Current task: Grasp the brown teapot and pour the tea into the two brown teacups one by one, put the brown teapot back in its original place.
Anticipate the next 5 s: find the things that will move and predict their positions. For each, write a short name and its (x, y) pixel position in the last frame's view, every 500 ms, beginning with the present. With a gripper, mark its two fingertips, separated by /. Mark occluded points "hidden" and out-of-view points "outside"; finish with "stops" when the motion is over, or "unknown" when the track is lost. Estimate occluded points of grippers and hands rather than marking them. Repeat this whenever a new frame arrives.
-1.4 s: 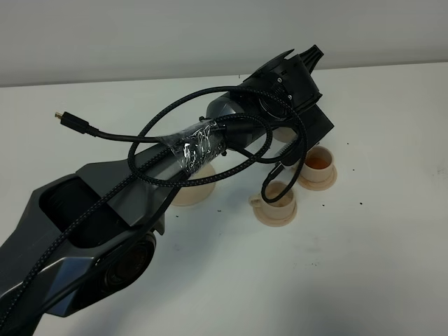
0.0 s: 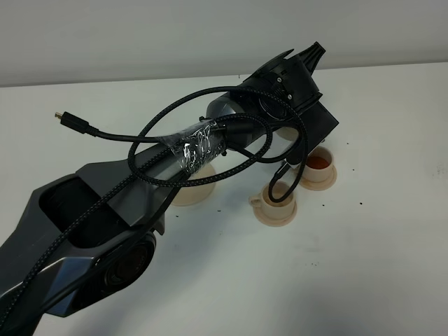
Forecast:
black robot gripper: (251, 127)/(253, 121) (251, 128)/(254, 121) (252, 128)/(254, 122) (253, 128)/(255, 122) (253, 128)/(255, 121) (253, 127)/(255, 121) (253, 127)/(255, 121) (253, 127)/(255, 121) (253, 127)/(255, 121) (253, 129)/(255, 123) (250, 137)/(252, 130)

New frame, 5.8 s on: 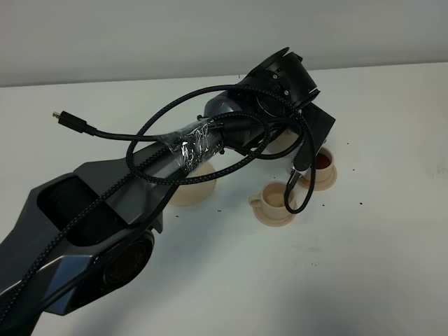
brown teapot: (286, 128) (280, 135) (281, 128) (275, 125) (257, 132) (238, 140) (221, 157) (218, 171) (222, 172) (228, 174) (227, 159)
black robot gripper: (244, 150)/(246, 144) (242, 160)/(243, 152) (247, 154)/(247, 145) (244, 150)/(243, 140) (222, 157)/(223, 147) (201, 164)/(202, 154) (185, 181)/(187, 172) (181, 200)/(184, 190) (185, 205)/(187, 194) (189, 206)/(192, 196) (184, 194)/(188, 184)

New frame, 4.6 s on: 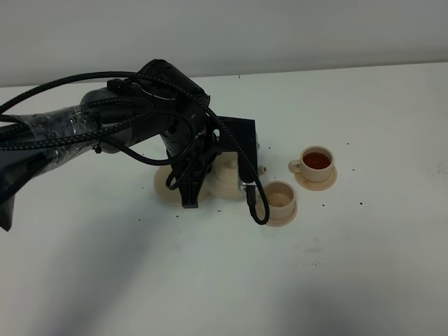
brown teapot: (230, 174) (226, 156) (232, 152) (237, 154) (237, 157) (237, 160) (241, 159) (244, 159) (246, 158) stops
black robot gripper: (190, 207)/(193, 196) (183, 191)/(187, 181) (185, 187)/(189, 178) (186, 187)/(191, 178) (184, 187)/(190, 178) (184, 187)/(190, 178) (190, 183)/(194, 175) (193, 180)/(198, 172) (196, 177)/(200, 169) (199, 176)/(203, 167) (199, 175)/(203, 167)

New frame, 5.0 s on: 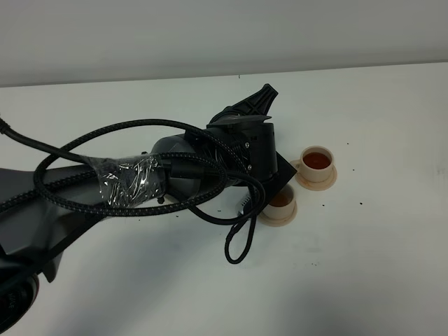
brown teapot: (249, 160) (250, 160) (253, 163) (255, 163) (256, 165) stops
black robot gripper: (199, 175)/(203, 167) (200, 175)/(204, 167) (203, 176)/(207, 167) (204, 177)/(208, 168) (206, 178)/(210, 170) stops

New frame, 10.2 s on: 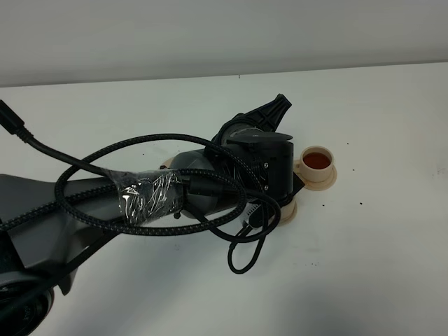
brown teapot: (260, 171) (259, 174) (253, 171) (240, 164) (242, 175) (243, 173) (228, 169) (176, 135) (180, 165) (181, 171) (181, 175)
black robot gripper: (210, 182)/(214, 174) (209, 191)/(213, 183) (206, 196)/(209, 187) (201, 197)/(203, 186) (211, 200)/(210, 189) (213, 198)/(211, 188) (203, 195)/(199, 185) (154, 163)/(147, 154) (160, 200)/(153, 190) (163, 207)/(155, 197) (165, 213)/(157, 203)

